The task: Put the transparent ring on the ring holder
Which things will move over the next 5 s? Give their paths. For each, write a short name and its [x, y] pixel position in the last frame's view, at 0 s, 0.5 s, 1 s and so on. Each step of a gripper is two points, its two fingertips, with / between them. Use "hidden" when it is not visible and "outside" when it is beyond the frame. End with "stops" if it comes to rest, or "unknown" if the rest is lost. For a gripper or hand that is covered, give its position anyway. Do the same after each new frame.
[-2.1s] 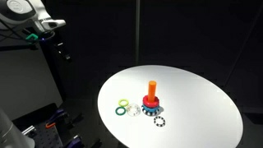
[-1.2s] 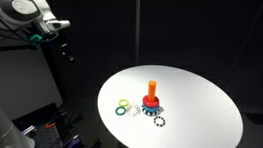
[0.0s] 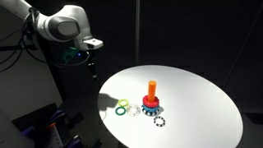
gripper: [95, 81]/[93, 75] [105, 89]/[103, 82] [116, 95]/[113, 87] [120, 97]/[117, 89] [121, 98]/[119, 89] [125, 104]/[123, 95] [129, 107]/[128, 97] [132, 110]/[131, 100] [132, 113]/[131, 103] [132, 114]/[131, 104] [130, 116]/[129, 105]

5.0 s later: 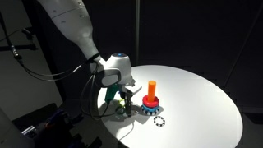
transparent ring: [133, 110] [134, 110] [135, 111] [132, 113] [130, 116] [130, 116] [130, 116] [130, 116] [130, 117] stops
gripper: [130, 116]/[129, 105] [130, 116]/[130, 106] [133, 115]/[133, 104] [136, 107]/[135, 98] [135, 107]/[134, 97] [131, 112]/[131, 101] [129, 118]/[129, 107] [128, 121]/[128, 110] [130, 123]/[130, 111] [131, 124]/[131, 112] [132, 124]/[132, 112]

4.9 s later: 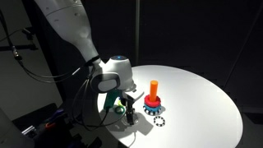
transparent ring: [130, 118] [131, 119] [133, 115] [137, 108] [141, 100] [144, 92] [147, 85] [151, 81] [153, 81] [155, 84] [153, 90]
gripper: [132, 124]/[131, 112] [132, 124]/[132, 112] [134, 122]/[134, 109] [138, 116]/[137, 103] [141, 108]/[140, 97] [145, 98]/[144, 87] [149, 91]/[147, 81] [152, 87]/[150, 77] [154, 86]/[153, 76] [155, 89]/[154, 80] [152, 93]/[152, 83]

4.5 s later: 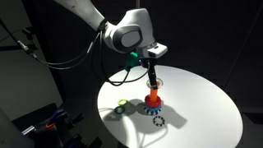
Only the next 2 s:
transparent ring: [155, 83] [154, 90] [152, 97] stops
gripper: [155, 89]/[154, 80] [152, 93]/[152, 83] [151, 94]/[151, 84] [145, 96]/[145, 87] [137, 97]/[136, 88]

